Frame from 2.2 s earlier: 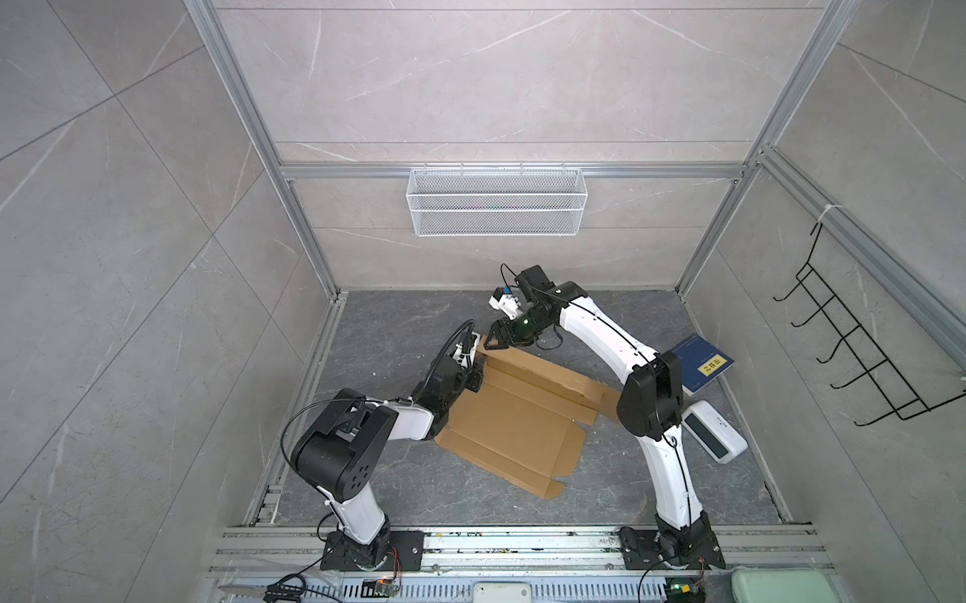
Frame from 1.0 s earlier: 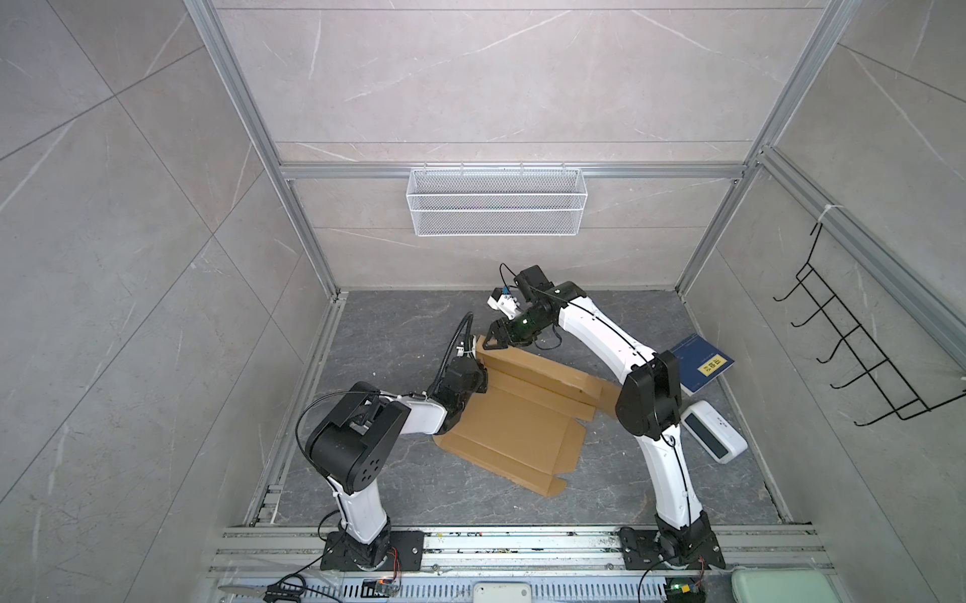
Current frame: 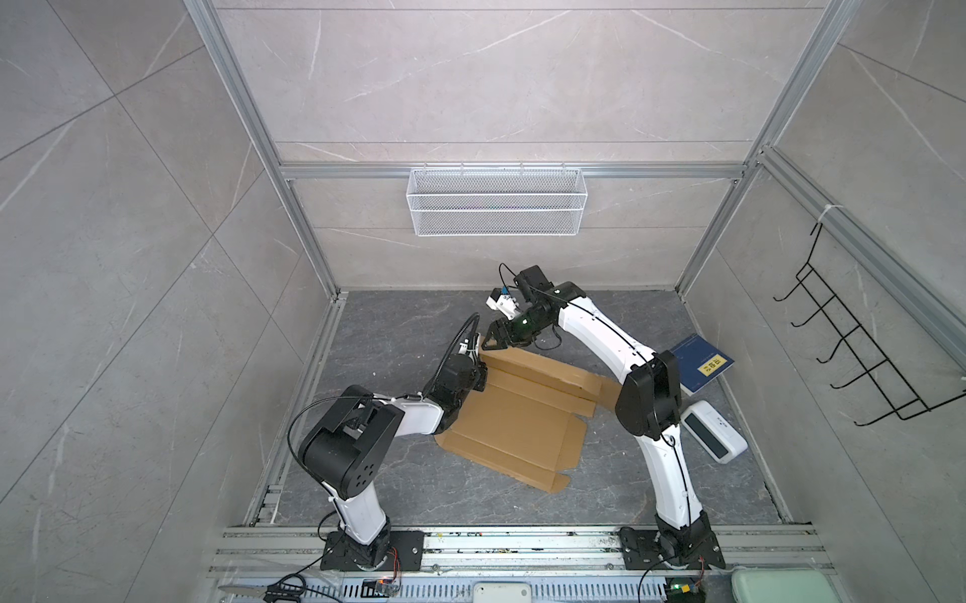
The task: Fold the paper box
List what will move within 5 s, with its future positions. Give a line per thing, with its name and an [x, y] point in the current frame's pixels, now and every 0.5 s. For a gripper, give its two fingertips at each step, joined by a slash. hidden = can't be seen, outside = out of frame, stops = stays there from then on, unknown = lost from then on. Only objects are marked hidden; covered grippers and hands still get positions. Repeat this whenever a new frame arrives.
left gripper: [481, 360]/[486, 365] [472, 367]/[476, 370] [471, 369]/[477, 372] [471, 368]/[477, 371] [470, 367]/[476, 370] [466, 365]/[472, 368] [462, 360]/[468, 363] stops
right gripper: [481, 347]/[486, 351] [522, 331]/[527, 339] [564, 336]/[568, 345] [561, 349]/[567, 359] [557, 351]/[563, 360] [565, 350]/[570, 358] [591, 361]/[595, 369] [576, 386]/[579, 395] [564, 386]/[566, 396] [558, 382]/[560, 393] [546, 379]/[549, 392]

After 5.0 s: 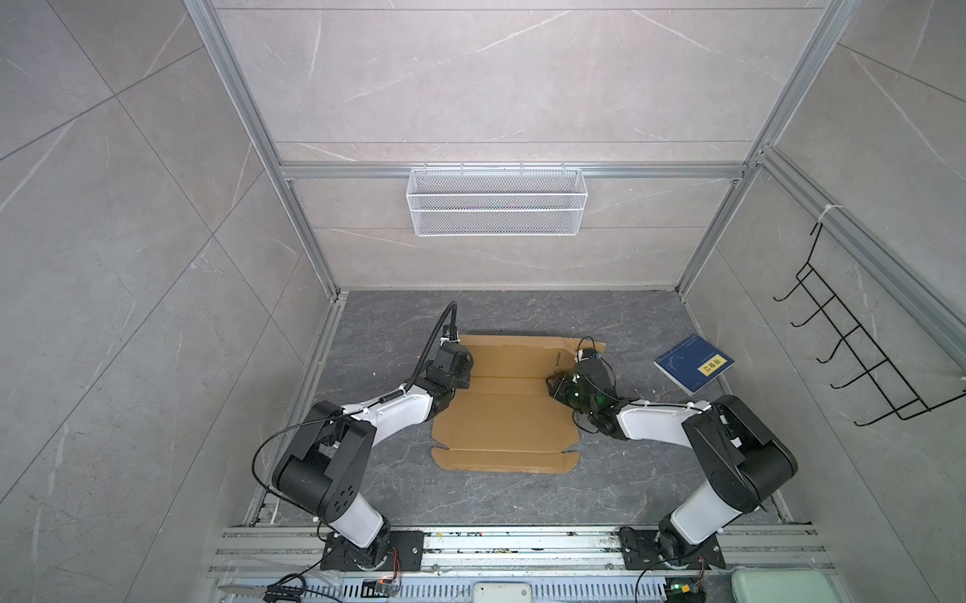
brown cardboard box: [513, 401] [513, 399] [506, 398] [506, 397] [506, 396] [506, 396] [506, 400] [507, 406] [504, 409] stops
right gripper: [546, 378]/[549, 392] [543, 384]/[546, 396] [592, 368]/[593, 378] [588, 360]/[592, 369] [583, 350]/[587, 357] [574, 352]/[579, 358] [569, 355]/[573, 361] [569, 355]/[573, 363] [564, 358]/[569, 366] [555, 367]/[559, 374] [560, 381]/[564, 387]

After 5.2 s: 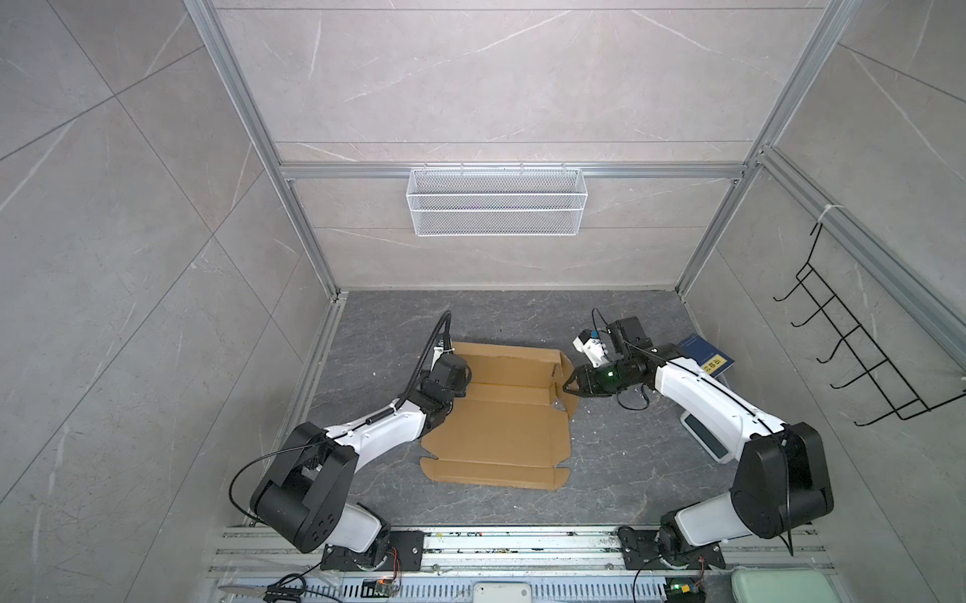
brown cardboard box: [498, 413] [500, 412] [501, 406] [506, 400] [504, 395] [499, 392] [496, 376] [495, 356] [493, 350] stops
left gripper: [456, 363]/[462, 366] [456, 363]/[462, 366] [454, 360]/[460, 363] [456, 360]/[462, 363] [452, 359]/[458, 362] [447, 358]/[454, 361] [462, 363]/[465, 369] [510, 377]/[507, 388] [529, 388]/[525, 397] stops
right gripper: [563, 386]/[568, 392] [571, 386]/[575, 392] [568, 372]/[572, 378] [568, 364]/[572, 370] [569, 366]/[574, 372] [571, 371]/[576, 377] [572, 374]/[576, 380] [570, 371]/[575, 377] [566, 370]/[570, 376] [556, 367]/[561, 373] [551, 372]/[555, 379]

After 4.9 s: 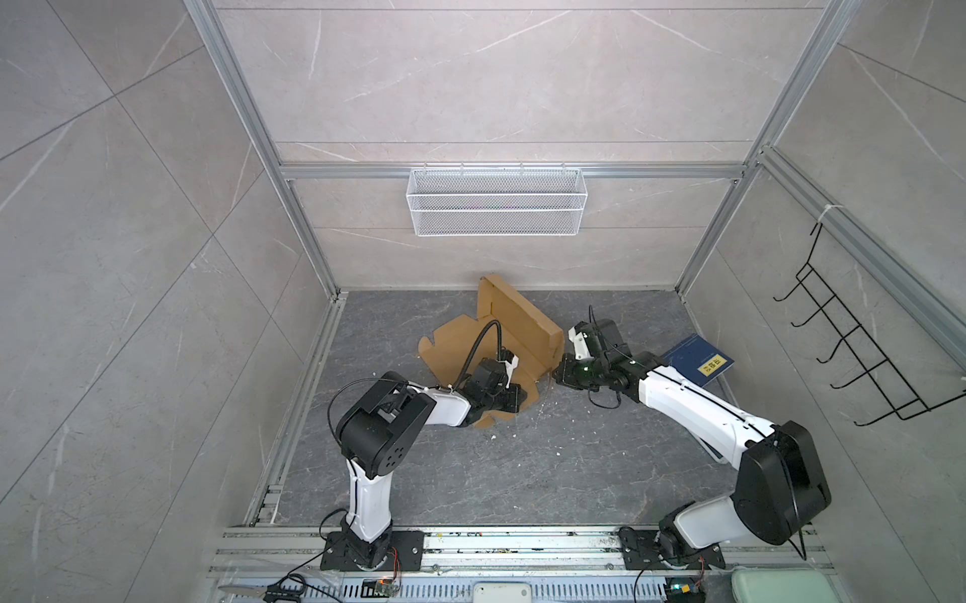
brown cardboard box: [492, 348] [489, 348] [487, 347] [483, 346] [475, 343] [475, 341] [473, 342] [468, 348] [463, 343] [456, 344] [450, 371]
left gripper: [527, 390]/[522, 399] [499, 362]/[496, 371] [472, 334]/[469, 342] [449, 310]/[447, 317] [446, 300]/[444, 307] [452, 296]/[449, 304] [447, 313]/[444, 321] [443, 330]/[440, 338] [474, 388]/[469, 397] [492, 406]/[488, 416] [460, 367]/[456, 378]
right gripper: [551, 372]/[555, 380] [551, 369]/[554, 377] [551, 365]/[553, 373] [549, 361]/[552, 370] [543, 359]/[548, 367] [541, 362]/[545, 368] [537, 365]/[541, 371] [534, 375]/[539, 381] stops

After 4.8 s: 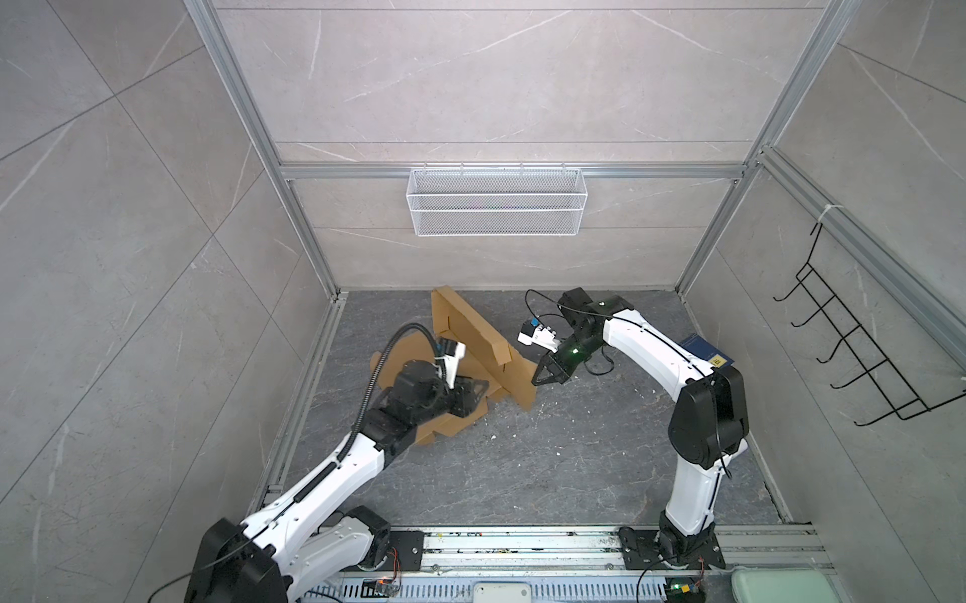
brown cardboard box: [453, 366] [447, 378] [447, 380] [450, 377] [454, 377] [470, 390] [474, 399] [478, 405] [480, 408] stops
left gripper: [488, 383]/[483, 395] [418, 342]/[417, 353] [409, 324]/[406, 333] [414, 323]/[411, 330] [412, 327]/[411, 335] [418, 351]/[419, 358] [424, 358]/[427, 364] [429, 362]/[434, 368] [433, 365]/[436, 371] [436, 366]/[439, 372] [435, 372]/[439, 377]
right gripper: [531, 380]/[537, 384] [537, 363]/[542, 368] [539, 360]/[543, 365] [539, 354]/[543, 359] [533, 350]/[537, 354] [544, 325]/[550, 333] [551, 324]/[557, 334] [556, 324]/[562, 336] [556, 333]/[564, 345] [562, 351]/[569, 363] [537, 359]/[543, 371]

